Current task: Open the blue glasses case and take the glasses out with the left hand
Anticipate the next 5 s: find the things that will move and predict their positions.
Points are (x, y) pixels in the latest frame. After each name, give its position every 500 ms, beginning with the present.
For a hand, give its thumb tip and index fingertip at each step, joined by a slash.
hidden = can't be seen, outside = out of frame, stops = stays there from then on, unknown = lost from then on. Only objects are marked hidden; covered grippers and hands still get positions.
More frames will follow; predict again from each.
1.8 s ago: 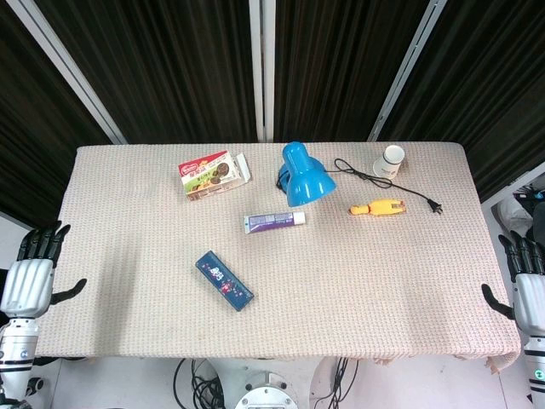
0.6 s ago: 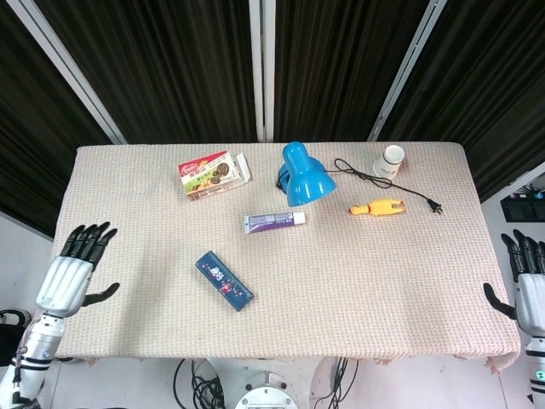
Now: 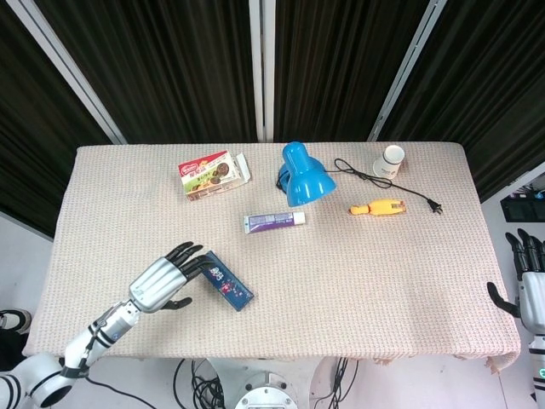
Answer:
left robot hand: (191, 299)/(215, 263) (206, 299)/(230, 271) (216, 298)/(241, 274) (218, 296)/(243, 273) (220, 295)/(244, 273) (222, 293)/(243, 274) (224, 291)/(244, 274) (230, 288)/(247, 272) (239, 282)/(259, 264) (241, 280)/(266, 251) (215, 288)/(239, 253)

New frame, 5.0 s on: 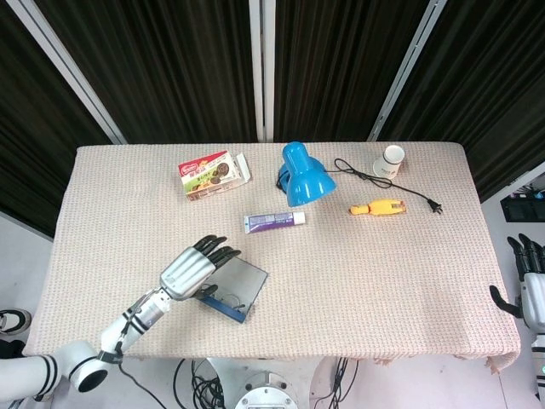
blue glasses case: (228, 285) (228, 285) (227, 284) (217, 282) (197, 276) (185, 270) (181, 268) (181, 268) (182, 268) (191, 267) (206, 269)
thin-framed glasses: (220, 297) (220, 297) (219, 297) (209, 296) (188, 288) (176, 281) (172, 279) (172, 279) (172, 279) (180, 274) (194, 266)
left robot hand: (216, 287)/(240, 252) (200, 295)/(222, 261) (187, 301)/(208, 270) (177, 300)/(197, 270) (160, 286)/(178, 256) (150, 276)/(167, 246) (144, 273)/(160, 241) (137, 277)/(152, 245) (135, 283)/(149, 252) (151, 275)/(166, 247) (174, 269)/(191, 241)

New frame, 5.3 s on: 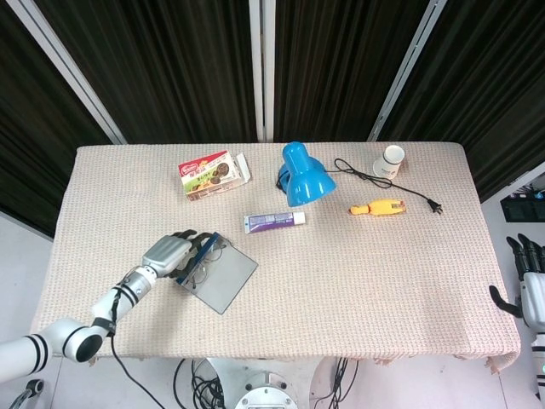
blue glasses case: (216, 273) (224, 280) (227, 286) (227, 286) (227, 286) (227, 286) (227, 286) (229, 285) (231, 282) (229, 278) (225, 275)
thin-framed glasses: (206, 264) (215, 267) (221, 272) (221, 272) (221, 272) (221, 272) (221, 272) (222, 272) (224, 271) (222, 269) (222, 276)
left robot hand: (189, 268)/(210, 235) (202, 271)/(226, 237) (206, 278)/(233, 241) (209, 273)/(225, 230) (219, 276)/(228, 231) (223, 270)/(231, 228) (224, 267)/(232, 229) (224, 266)/(233, 232) (225, 265)/(235, 232) (224, 262)/(237, 231) (222, 259)/(238, 232)

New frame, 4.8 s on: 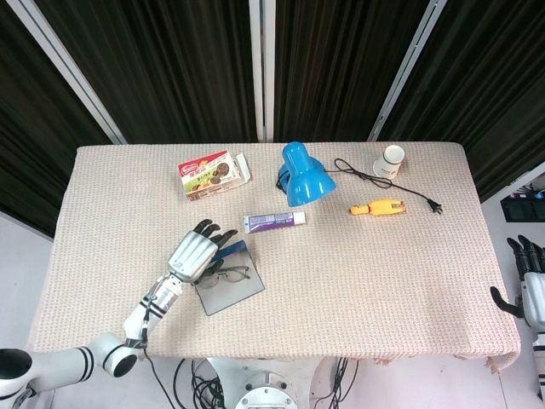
blue glasses case: (226, 277) (223, 272) (222, 271) (220, 266) (218, 263) stops
thin-framed glasses: (222, 276) (222, 275) (221, 284) (218, 279) (217, 277) (216, 276) (215, 272) (213, 272) (212, 277) stops
left robot hand: (222, 261)/(237, 232) (222, 257)/(240, 232) (223, 257)/(244, 235) (220, 252)/(240, 230) (218, 254)/(231, 221) (219, 275)/(228, 238) (223, 288)/(230, 253) (222, 285)/(231, 251) (222, 284)/(231, 254) (223, 284)/(232, 259) (223, 284)/(233, 261)

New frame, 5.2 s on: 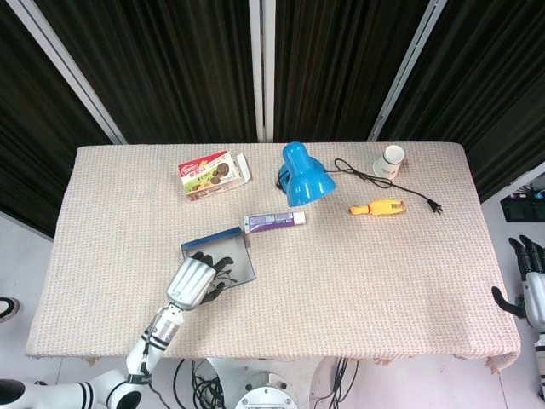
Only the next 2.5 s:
thin-framed glasses: (209, 277) (180, 276) (159, 281) stops
left robot hand: (223, 284)/(233, 262) (193, 282)/(203, 259) (171, 287)/(180, 265) (166, 290)/(176, 266) (164, 288)/(174, 259) (123, 271)/(119, 229)

